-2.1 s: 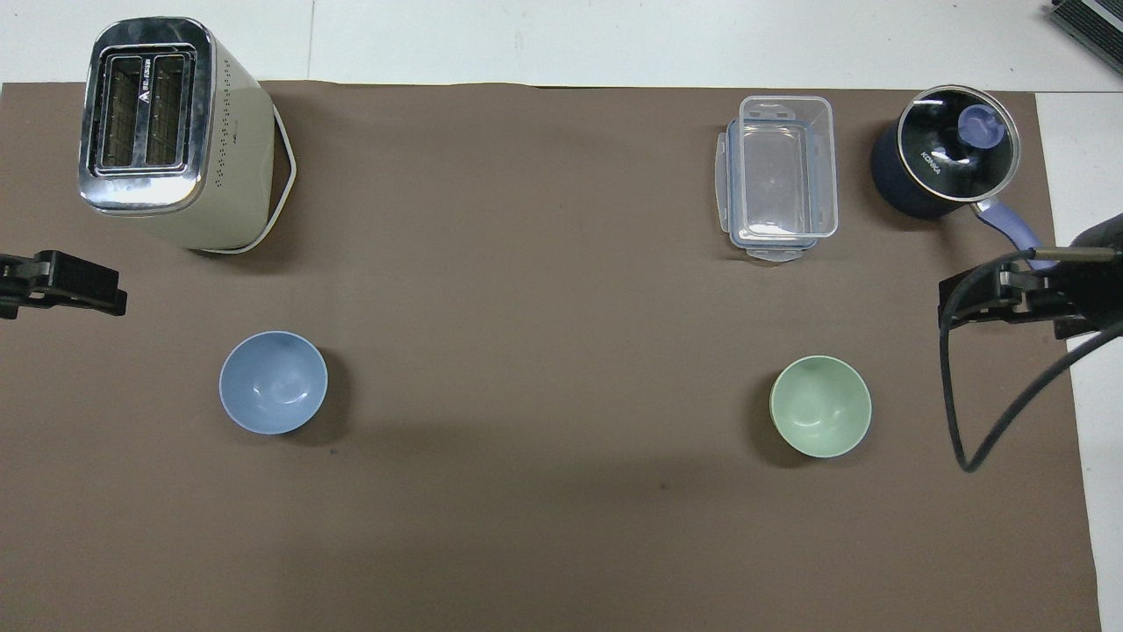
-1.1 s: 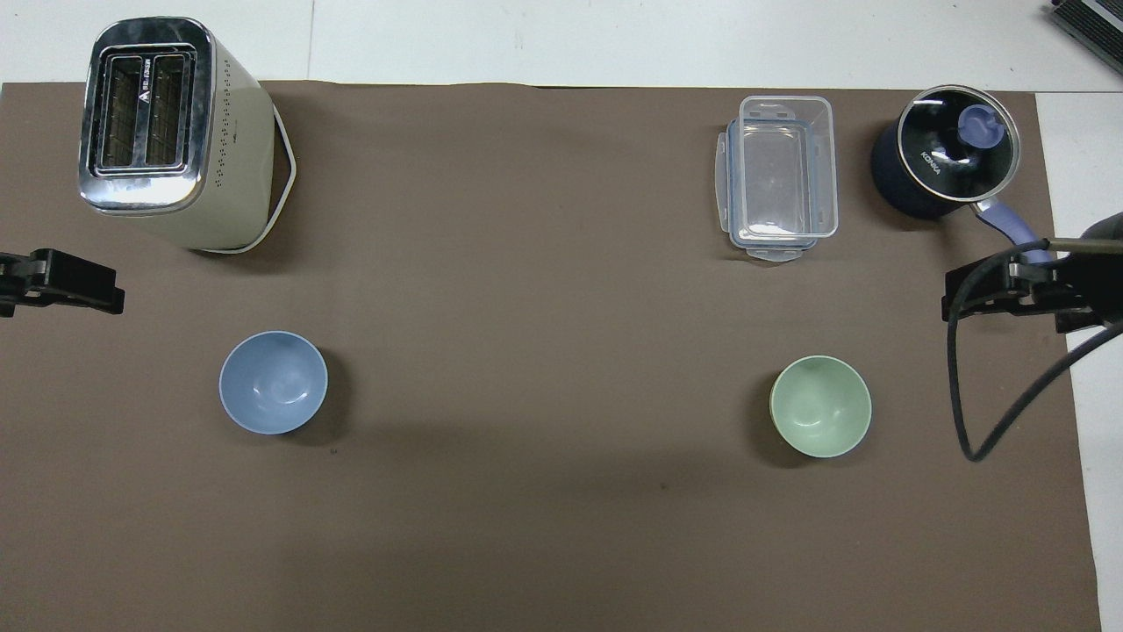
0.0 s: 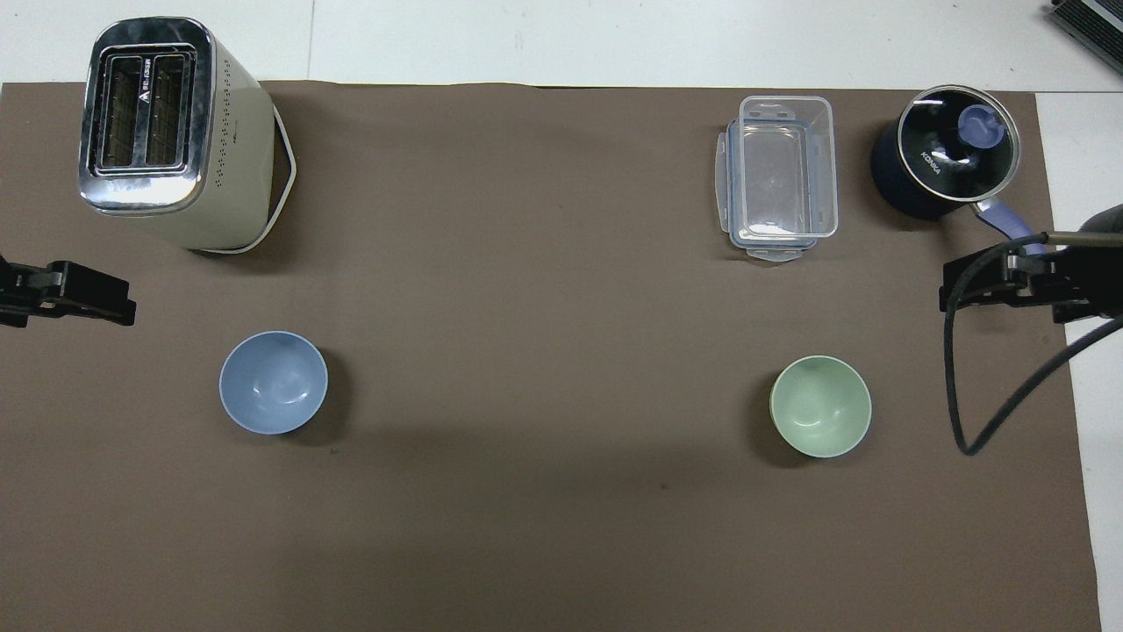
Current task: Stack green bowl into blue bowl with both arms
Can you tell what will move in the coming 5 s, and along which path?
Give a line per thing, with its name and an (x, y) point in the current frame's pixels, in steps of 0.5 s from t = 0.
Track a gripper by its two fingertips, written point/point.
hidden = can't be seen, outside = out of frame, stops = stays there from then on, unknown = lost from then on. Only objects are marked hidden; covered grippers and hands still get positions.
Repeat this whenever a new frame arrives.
blue bowl: (274, 383) (274, 383) (274, 383) (274, 383) (274, 383) (275, 381) (267, 370) (243, 358) (222, 352) (205, 348) (397, 375)
robot's left gripper: (115, 311)/(12, 314) (127, 340)/(30, 344) (175, 355)/(90, 357) (222, 377)/(148, 379) (257, 381)/(191, 382) (247, 381)/(227, 381) (231, 369)/(224, 369) (190, 354)/(183, 355) (151, 348)/(143, 348) (203, 349)/(195, 349) (350, 373)/(342, 373)

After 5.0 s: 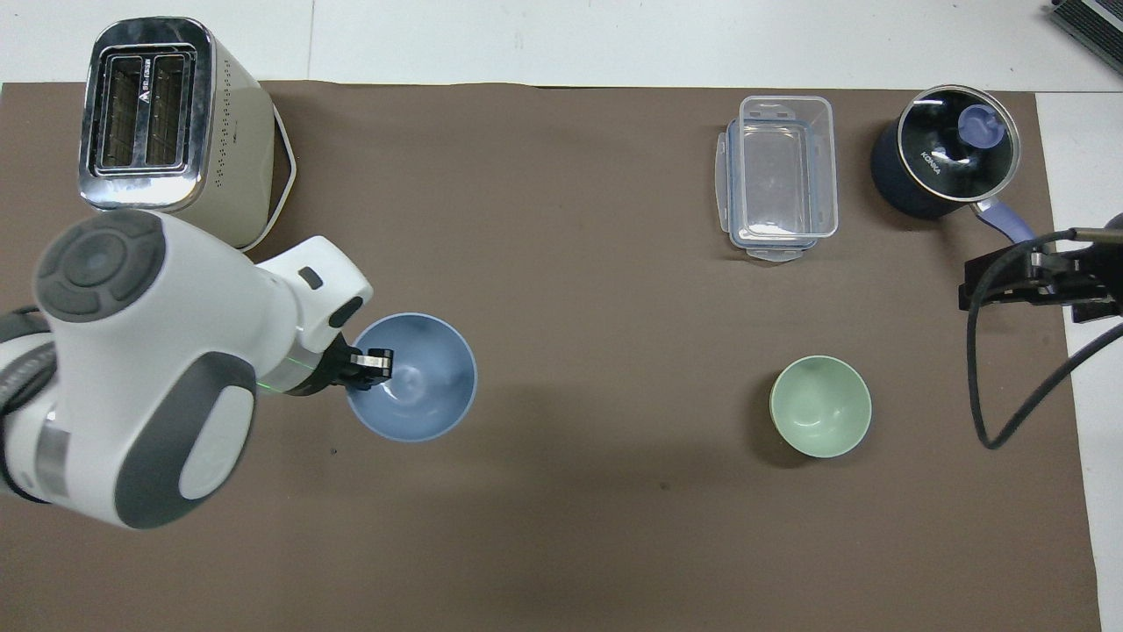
blue bowl: (411, 377) (468, 391) (550, 431) stops
robot's left gripper: (362, 375)/(354, 375) (460, 399)/(453, 399) (508, 424)/(501, 423) (536, 429)/(489, 426) (515, 385)/(447, 387) (386, 304)/(310, 311) (225, 280)/(139, 283) (108, 300)/(10, 305) (94, 298)/outside stops
robot's right gripper: (1075, 309)/(968, 297) (1075, 309)/(967, 297) (1075, 309)/(967, 298) (1074, 309)/(967, 298) (1074, 309)/(967, 298) (1074, 309)/(967, 298) (1066, 296)/(961, 285) (1015, 291)/(924, 287) (943, 331)/(869, 328) (899, 365)/(834, 366) (884, 389)/(823, 392)

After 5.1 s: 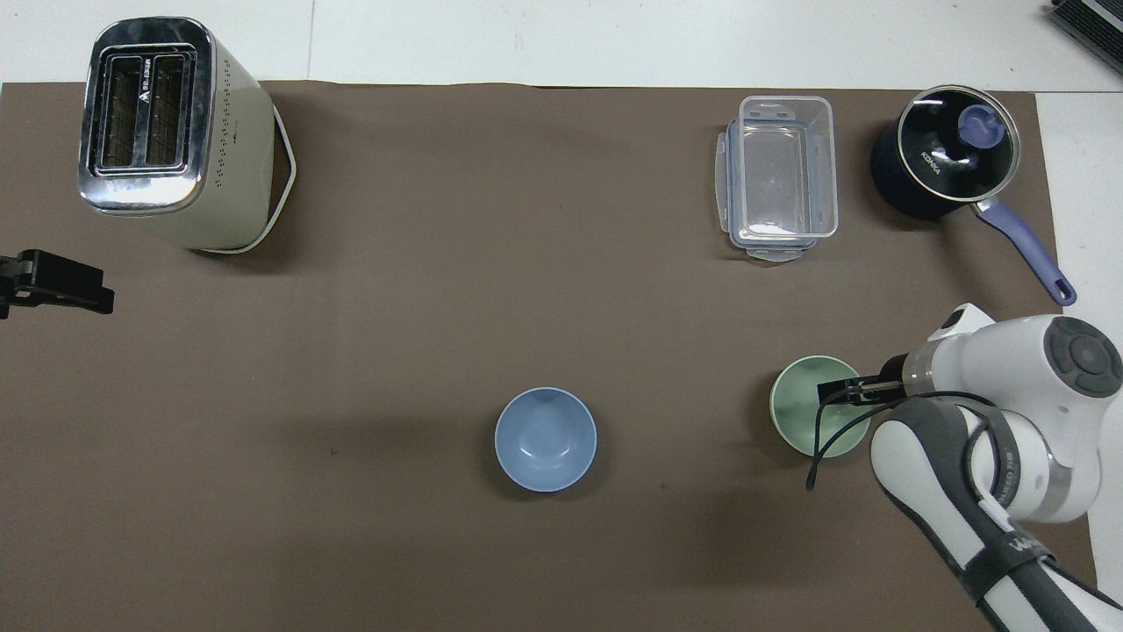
green bowl: (821, 406) (821, 406) (821, 406) (813, 387) (746, 395) (665, 416) (597, 430) (570, 434) (557, 436) (551, 441) (548, 445)
robot's right gripper: (882, 392)/(823, 396) (883, 395)/(831, 402) (846, 395)/(837, 395) (846, 381)/(844, 381) (786, 379)/(784, 380) (710, 399)/(707, 400) (636, 420)/(633, 421) (612, 428)/(609, 429) (604, 422)/(601, 422) (598, 426)/(595, 426) (595, 430)/(591, 431)

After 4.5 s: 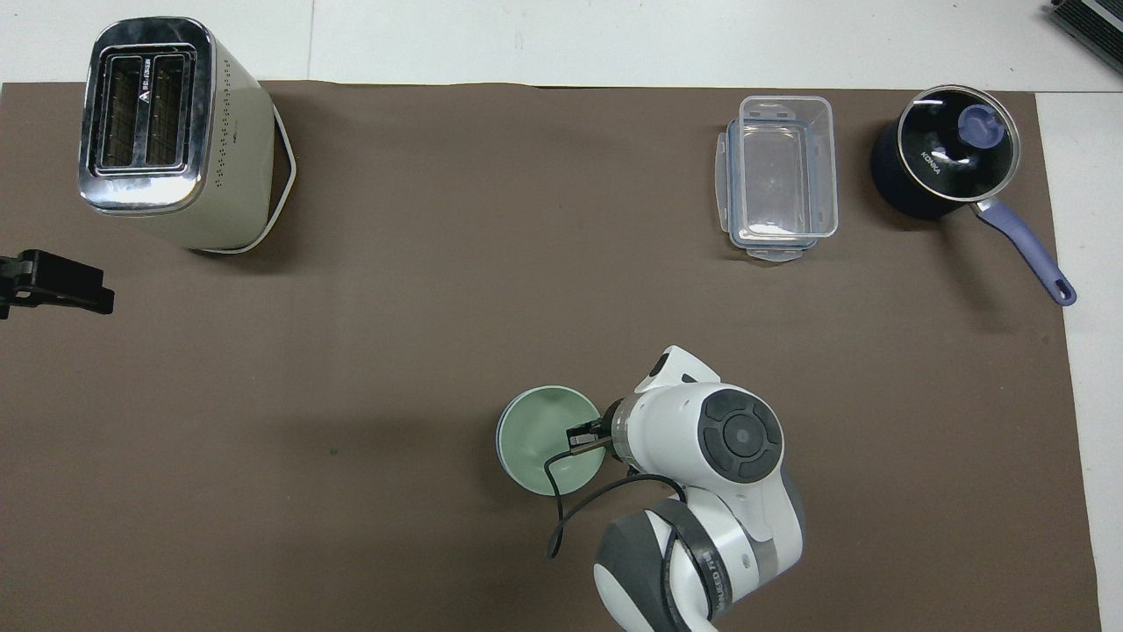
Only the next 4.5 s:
robot's right gripper: (598, 426)/(595, 426) (595, 430)/(590, 431) (608, 424)/(574, 433) (679, 375)/(613, 384) (846, 309)/(764, 308) (983, 258)/(887, 250) (1017, 278)/(911, 270) (1023, 286)/(916, 276) stops

